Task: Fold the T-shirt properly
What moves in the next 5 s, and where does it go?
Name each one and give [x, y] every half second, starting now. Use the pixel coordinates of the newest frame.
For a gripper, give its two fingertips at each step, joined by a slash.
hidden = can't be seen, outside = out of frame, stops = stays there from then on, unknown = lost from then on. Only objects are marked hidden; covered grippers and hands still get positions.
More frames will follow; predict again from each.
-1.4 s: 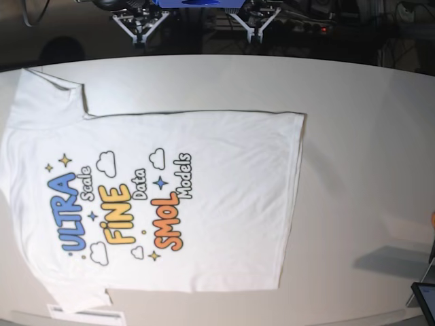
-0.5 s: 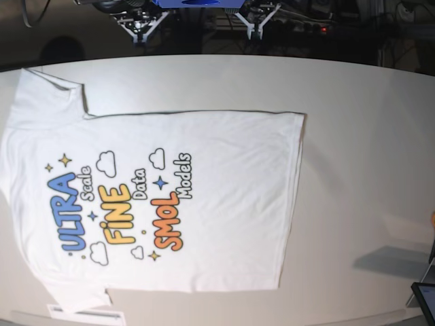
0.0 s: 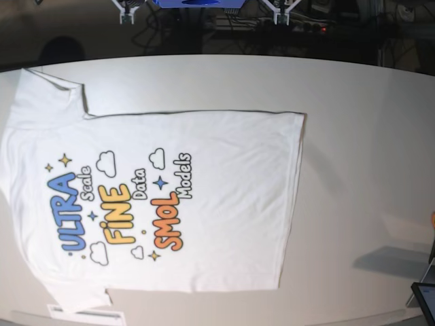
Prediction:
robot's left gripper: [272, 2]/[272, 2] [290, 4]/[290, 4] [303, 29]/[303, 29] [307, 48]/[307, 48] [344, 101]/[344, 101] [336, 110]/[335, 110] [336, 114]/[336, 114] [347, 108]/[347, 108] stops
robot's right gripper: outside [104, 0]/[104, 0] [83, 16]/[83, 16] [46, 42]/[46, 42] [23, 96]/[23, 96] [13, 82]/[4, 80] [18, 74]/outside [25, 79]/[8, 69] [33, 85]/[17, 75] [38, 95]/[24, 86] [34, 86]/[34, 86]

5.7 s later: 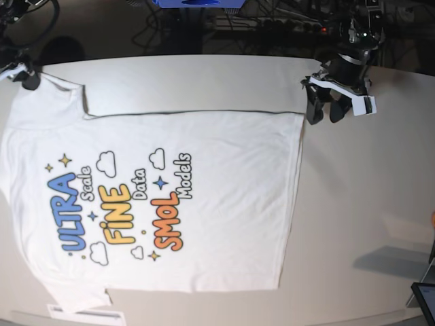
white printed T-shirt: [147, 195] [148, 196] [148, 196] [149, 195] [155, 190] [161, 185] [163, 195] [166, 205] [168, 212] [170, 216] [170, 218]
robot's left gripper: [326, 117]/[307, 118] [309, 106]/[292, 109] [297, 120]/[281, 124] [286, 124]/[282, 126] [284, 111]/[283, 112] [307, 113]/[306, 113] [305, 126]/[304, 126] [316, 157]/[315, 157] [317, 167]/[317, 167] [319, 172]/[319, 172] [314, 190]/[313, 191]
robot's right gripper: [35, 86]/[35, 85] [43, 90]/[42, 90] [43, 90]/[42, 90] [43, 90]/[42, 90] [40, 86]/[40, 85] [20, 102]/[19, 102] [21, 137]/[20, 137] [33, 168]/[32, 168] [40, 181]/[39, 181] [49, 191]/[48, 191] [45, 188]/[44, 188]

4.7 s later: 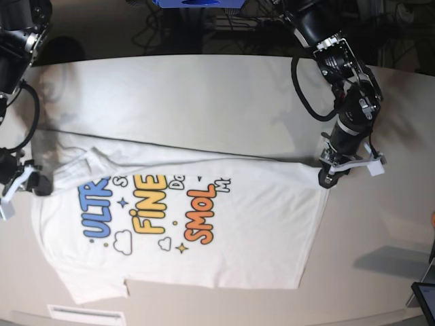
robot's left gripper: [320, 184]/[319, 185] [312, 200]/[312, 200] [330, 189]/[329, 199] [349, 209]/[338, 221] [333, 158]/[333, 158] [324, 164]/[324, 164] [300, 179]/[300, 179] [299, 192]/[299, 192] [334, 182]/[334, 182] [336, 198]/[324, 200] [332, 194]/[320, 195]
robot's right gripper: [48, 192]/[48, 192] [44, 190]/[44, 190] [48, 196]/[40, 196] [46, 192]/[25, 196] [74, 139]/[73, 139] [92, 126]/[92, 126] [93, 122]/[92, 122] [93, 122]/[92, 122] [83, 150]/[83, 150] [74, 162]/[52, 171] [71, 151]/[55, 155]

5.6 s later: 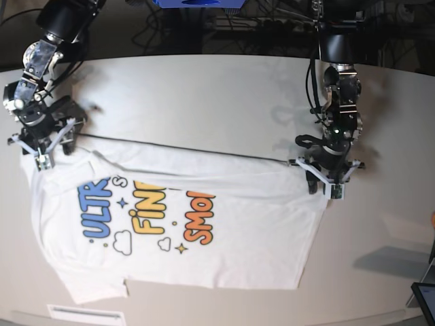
white printed T-shirt: [171, 218] [173, 215] [174, 201] [188, 178] [188, 173] stops
robot's left gripper: [320, 189]/[309, 188] [324, 178]/[313, 178] [323, 156]/[311, 155] [345, 124]/[333, 124] [351, 119]/[339, 118] [372, 141]/[359, 142] [369, 137]/[356, 137] [368, 129]/[356, 129] stops
robot's right gripper: [64, 154]/[46, 157] [67, 147]/[49, 150] [63, 134]/[45, 138] [66, 116]/[47, 121] [68, 107]/[49, 112] [53, 130]/[33, 136] [93, 104]/[74, 113] [112, 103]/[93, 114] [108, 110]/[90, 121] [101, 112]/[97, 114] [96, 126]/[96, 126]

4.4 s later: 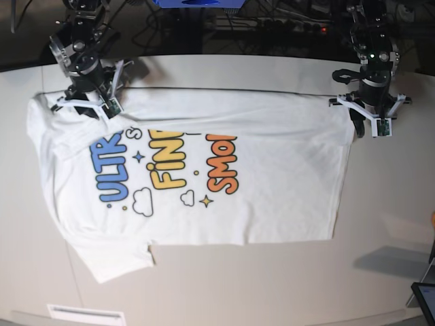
robot's left gripper: [369, 130]/[356, 131] [369, 130]/[356, 131] [368, 130]/[355, 130] [368, 129]/[356, 129] [368, 129]/[356, 129] [386, 145]/[374, 146] [390, 168]/[378, 170] [385, 191]/[374, 191] [379, 200]/[360, 200] [376, 214]/[354, 215] [368, 207]/[365, 207]
robot's right gripper: [106, 111]/[94, 118] [97, 122]/[96, 122] [110, 139]/[109, 139] [126, 147]/[125, 147] [132, 164]/[120, 173] [50, 182]/[37, 186] [33, 208]/[21, 211] [57, 228]/[45, 231] [65, 237]/[38, 243] [71, 251]/[47, 250] [70, 235]/[70, 235]

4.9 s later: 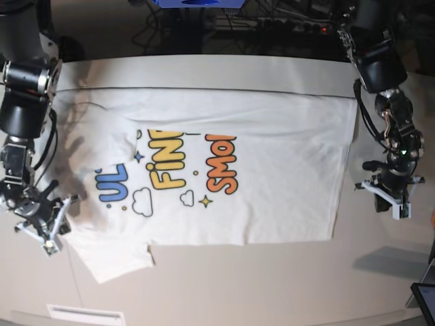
white printed T-shirt: [188, 171] [188, 171] [188, 171] [188, 170] [191, 163] [193, 154] [192, 147] stops
robot's left gripper: [374, 210]/[371, 210] [339, 181]/[339, 181] [339, 149]/[339, 149] [334, 133]/[334, 133] [335, 121]/[335, 121] [341, 107]/[341, 107] [342, 101]/[341, 101] [343, 100]/[342, 100] [342, 98]/[342, 98] [345, 109]/[345, 109] [388, 135]/[386, 135]
robot's right gripper: [67, 231]/[63, 233] [65, 195]/[64, 195] [58, 157]/[57, 157] [60, 139]/[60, 139] [65, 130]/[65, 130] [67, 119]/[66, 119] [65, 111]/[65, 111] [62, 104]/[62, 104] [62, 112]/[61, 112] [61, 118]/[61, 118] [40, 176]/[40, 177]

